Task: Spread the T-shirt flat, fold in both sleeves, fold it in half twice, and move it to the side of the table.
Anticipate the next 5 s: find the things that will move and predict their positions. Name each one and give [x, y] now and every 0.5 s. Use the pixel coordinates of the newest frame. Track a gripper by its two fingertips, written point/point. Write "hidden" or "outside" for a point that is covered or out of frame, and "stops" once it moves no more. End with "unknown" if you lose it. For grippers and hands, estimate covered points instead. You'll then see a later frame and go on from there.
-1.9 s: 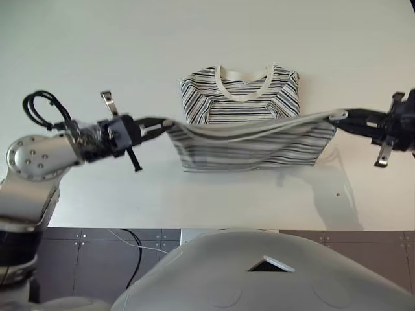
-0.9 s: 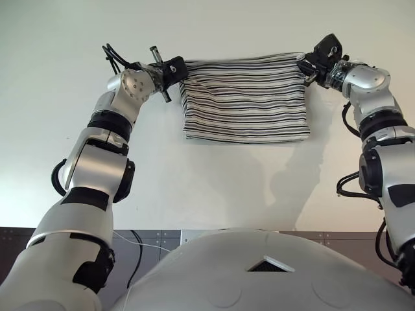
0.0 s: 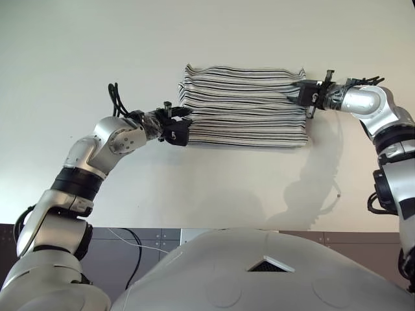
striped T-shirt: [244, 107] [248, 118] [247, 124] [234, 128] [219, 122] [222, 125] stops
left gripper: [193, 110]/[192, 121] [211, 105]/[209, 116] [228, 115]/[229, 126] [206, 115]/[203, 124] [163, 121]/[164, 133] [184, 159]/[181, 171] [189, 171]/[185, 182] [191, 173]/[189, 185] [192, 171]/[190, 180] [193, 169]/[191, 176] [194, 167]/[192, 172]
right gripper: [290, 84]/[287, 98] [290, 111]/[290, 124] [285, 117]/[286, 131] [263, 152]/[267, 163] [284, 143]/[283, 157] [287, 141]/[285, 154] [286, 143]/[285, 155] [287, 143]/[286, 156] [281, 141]/[281, 155] [275, 139]/[277, 154] [268, 137]/[272, 154]

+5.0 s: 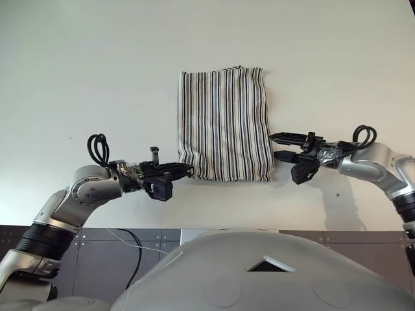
striped T-shirt: [224, 126] [224, 126] [224, 126] [226, 128] [235, 138] [242, 133] [246, 130] [253, 129] [319, 124] [402, 118] [400, 117]
left gripper: [194, 167]/[192, 172] [195, 165]/[193, 171] [195, 165]/[193, 170] [195, 166]/[193, 171] [194, 166]/[193, 170] [197, 129]/[197, 133] [190, 109]/[192, 115] [195, 109]/[199, 119] [204, 85]/[208, 95] [159, 33]/[171, 42] [149, 36]/[164, 39]
right gripper: [268, 137]/[272, 154] [255, 150]/[261, 163] [245, 161]/[251, 170] [251, 167]/[253, 170] [263, 171]/[265, 174] [266, 132]/[267, 135] [259, 98]/[257, 104] [245, 98]/[243, 108] [306, 114]/[304, 123] [395, 64]/[388, 70] [358, 30]/[346, 32]

